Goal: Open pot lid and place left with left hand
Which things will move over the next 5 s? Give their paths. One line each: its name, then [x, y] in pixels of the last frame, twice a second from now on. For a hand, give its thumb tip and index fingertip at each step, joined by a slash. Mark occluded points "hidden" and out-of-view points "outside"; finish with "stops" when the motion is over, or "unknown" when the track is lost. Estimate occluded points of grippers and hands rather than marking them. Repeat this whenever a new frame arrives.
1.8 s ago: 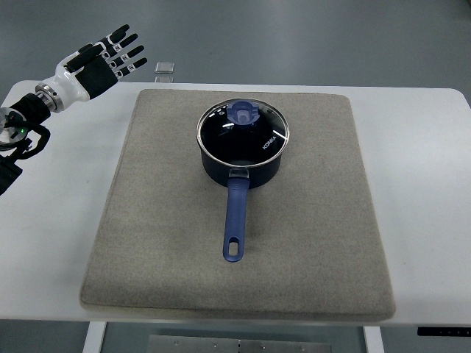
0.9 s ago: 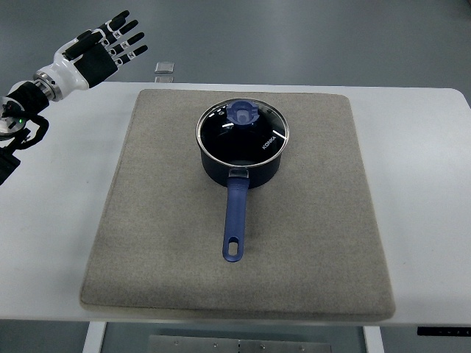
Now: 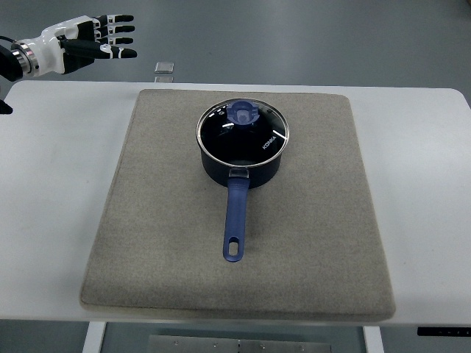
left robot hand: [135, 54]/[132, 18] [154, 72]/[173, 20] [180, 95]/[219, 39] [211, 114]/[260, 72] [222, 125]/[271, 91] [222, 130]/[269, 101] [223, 133]/[267, 108] [224, 135]/[265, 111] [226, 131]/[264, 112] [229, 130]/[260, 112] [228, 129]/[258, 113]

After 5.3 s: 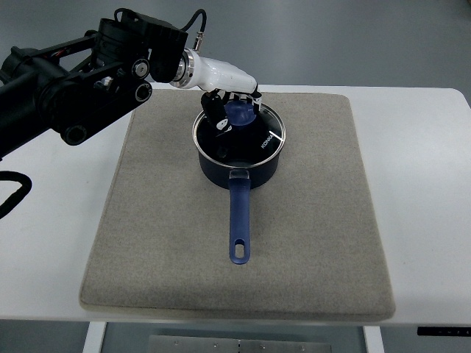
glass lid with blue knob: [239, 133] [238, 129] [221, 102] [193, 120] [165, 138] [137, 156] [143, 155] [147, 149] stops
left robot hand: [228, 129]/[257, 113] [228, 124]/[256, 108] [211, 99]/[237, 86] [184, 117]/[208, 103] [156, 136]/[178, 121] [130, 154]/[149, 138] [137, 153]/[156, 138] [141, 148]/[159, 132] [143, 149]/[166, 123] [143, 146]/[169, 100] [130, 120]/[149, 75]

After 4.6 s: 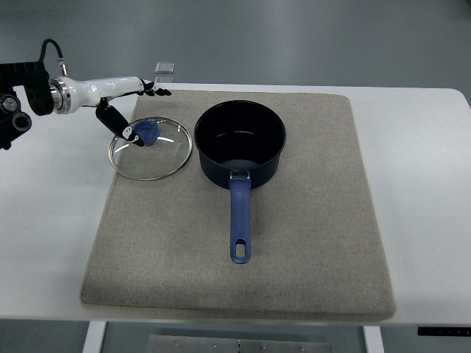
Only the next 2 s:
left robot hand: [143, 145]/[170, 93] [127, 114]/[144, 70] [110, 82]/[117, 46] [97, 56]/[95, 26] [94, 53]/[91, 24]

